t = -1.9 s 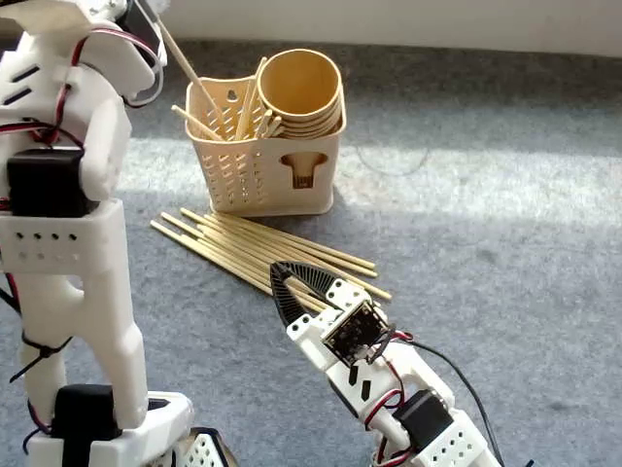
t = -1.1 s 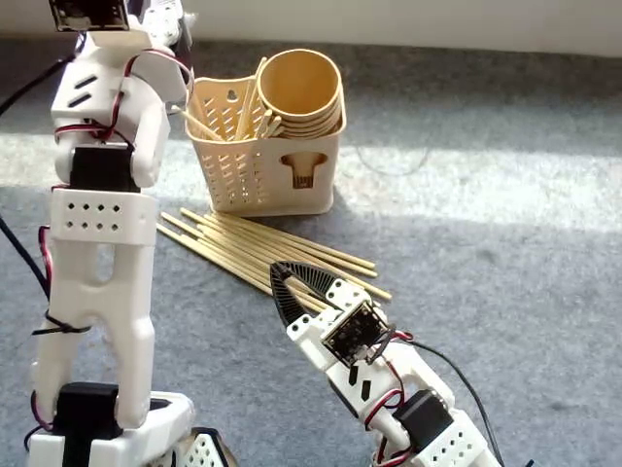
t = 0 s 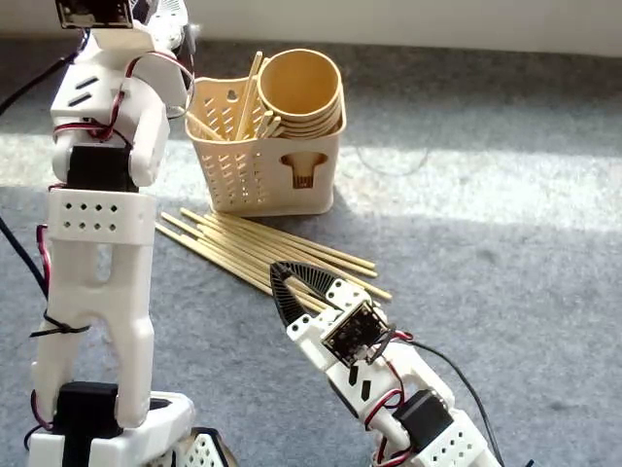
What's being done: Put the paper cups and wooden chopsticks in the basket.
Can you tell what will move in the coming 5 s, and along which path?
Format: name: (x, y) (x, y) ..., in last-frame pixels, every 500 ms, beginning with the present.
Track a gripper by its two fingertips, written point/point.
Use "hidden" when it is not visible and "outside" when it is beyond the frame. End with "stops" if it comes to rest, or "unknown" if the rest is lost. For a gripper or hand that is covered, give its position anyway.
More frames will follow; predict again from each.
wooden chopstick: (231, 269) (231, 269) (231, 269) (231, 269) (231, 269) (231, 269) (231, 269) (227, 276) (198, 291) (179, 270) (165, 241)
left gripper: (153, 2)/(173, 0) (128, 77)/(148, 73) (109, 149)/(130, 143) (112, 207)/(142, 196) (128, 237)/(161, 220) (138, 239)/(167, 223) (150, 247)/(178, 232) (151, 249)/(165, 238) (148, 248)/(155, 242) (129, 222)/(136, 218) (108, 191)/(115, 187)

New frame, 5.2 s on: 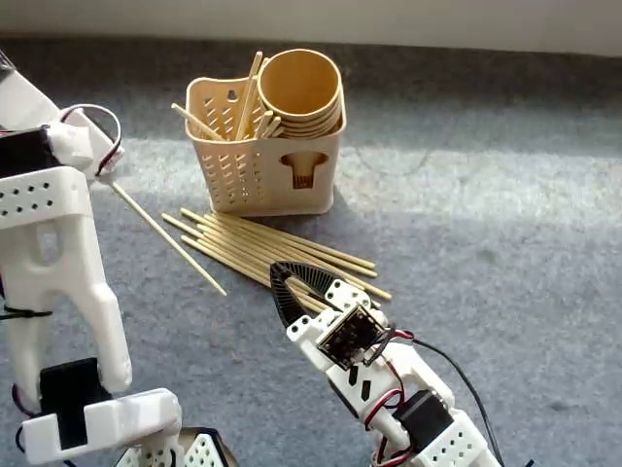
wooden chopstick: (159, 230) (133, 173) (116, 91) (153, 93) (191, 95) (208, 105) (212, 120) (215, 135) stops
left gripper: (99, 179)/(106, 174) (66, 123)/(73, 117) (39, 42)/(46, 36) (101, 43)/(110, 38) (164, 44)/(175, 40) (177, 55)/(189, 51) (157, 73)/(170, 68) (138, 91)/(150, 84) (116, 175)/(128, 168) (134, 235)/(147, 225) (152, 248)/(167, 237)

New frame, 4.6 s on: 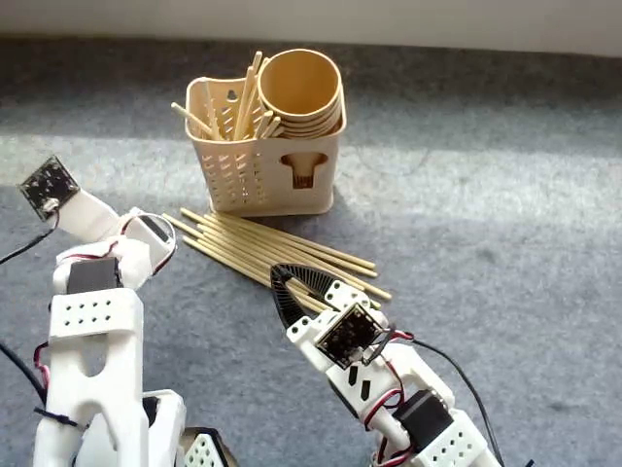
wooden chopstick: (261, 280) (261, 280) (261, 280) (261, 280) (261, 281) (259, 283) (255, 288) (240, 306) (234, 305) (228, 285) (200, 227)
left gripper: (139, 245)/(153, 234) (155, 249)/(170, 238) (172, 252)/(188, 242) (177, 250)/(193, 240) (179, 251)/(194, 242) (181, 256)/(193, 248) (182, 259)/(192, 251) (184, 262)/(191, 258) (181, 263)/(188, 258) (170, 237)/(177, 231) (128, 166)/(135, 160)

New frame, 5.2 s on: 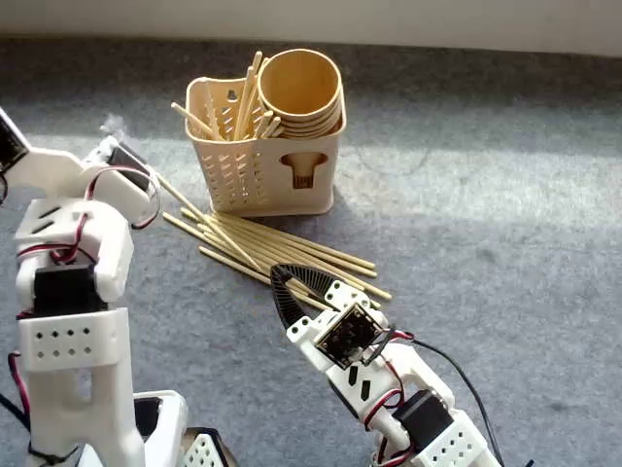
wooden chopstick: (216, 138) (216, 138) (216, 138) (220, 137) (228, 136) stops
wooden chopstick: (189, 204) (160, 148) (132, 91) (158, 88) (183, 104) (200, 128) (205, 137) (210, 145) stops
left gripper: (111, 137)/(119, 131) (73, 86)/(82, 81) (36, 35)/(46, 30) (73, 19)/(84, 16) (127, 27)/(138, 23) (161, 50)/(175, 47) (167, 65)/(183, 61) (169, 72)/(182, 68) (155, 53)/(167, 48) (155, 83)/(167, 78) (164, 115)/(176, 109)

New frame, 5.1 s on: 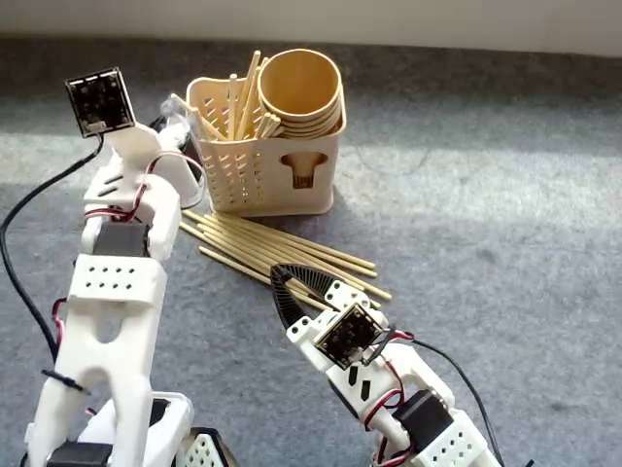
wooden chopstick: (281, 287) (281, 287) (281, 287) (281, 287) (281, 287) (281, 287) (281, 287) (275, 293) (249, 319) (241, 319) (233, 304)
left gripper: (164, 115)/(176, 109) (148, 159)/(160, 152) (132, 203)/(144, 196) (147, 238)/(166, 226) (168, 268)/(195, 249) (181, 278)/(212, 257) (194, 270)/(223, 255) (199, 266)/(215, 256) (203, 269)/(211, 263) (191, 268)/(198, 262) (176, 251)/(182, 245)

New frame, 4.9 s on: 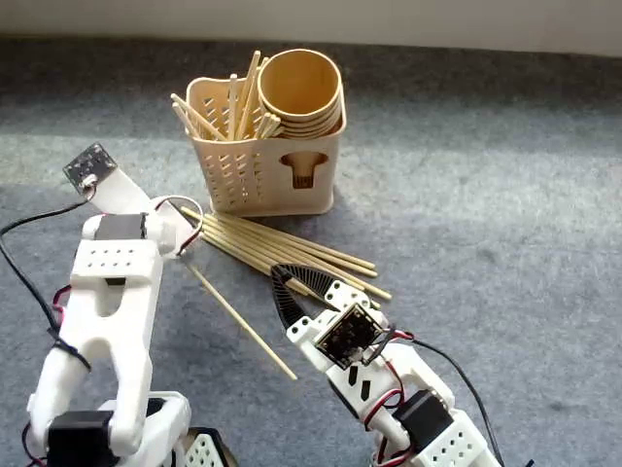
wooden chopstick: (233, 312) (229, 269) (217, 221) (193, 177) (175, 148) (139, 125) (110, 97) (129, 88) (143, 84) (166, 71) (193, 86)
left gripper: (178, 260)/(185, 254) (164, 212)/(171, 206) (138, 158)/(145, 151) (103, 116)/(111, 109) (71, 93)/(81, 87) (40, 71)/(51, 64) (20, 44)/(32, 38) (44, 14)/(55, 9) (50, 8)/(61, 5) (73, 0)/(85, 0) (137, 11)/(148, 9)

